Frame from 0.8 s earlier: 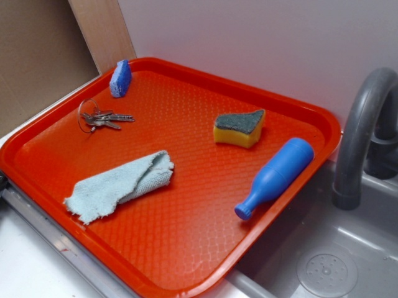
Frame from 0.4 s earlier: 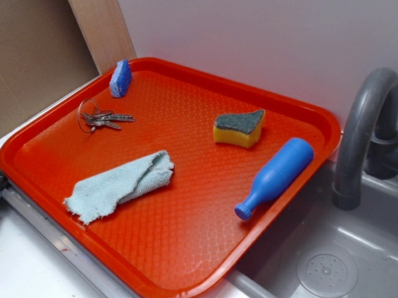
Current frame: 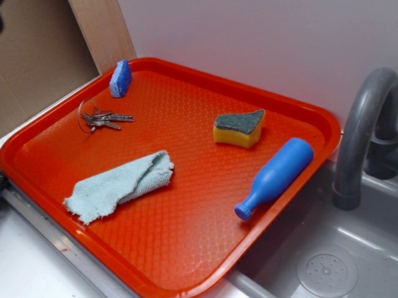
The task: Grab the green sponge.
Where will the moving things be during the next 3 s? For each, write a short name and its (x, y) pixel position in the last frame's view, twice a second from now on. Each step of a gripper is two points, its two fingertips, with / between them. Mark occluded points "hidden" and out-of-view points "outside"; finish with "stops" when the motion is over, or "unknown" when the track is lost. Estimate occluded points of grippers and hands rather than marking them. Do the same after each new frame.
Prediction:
green and yellow sponge: (239, 129) (239, 129) (239, 129) (239, 129) (239, 129) (239, 129) (243, 119)
black robot gripper: outside (60, 57)/(79, 17) (139, 94)/(167, 60) (183, 120)/(213, 88) (207, 151)/(235, 119) (207, 147)/(227, 121) (210, 139)/(227, 114)

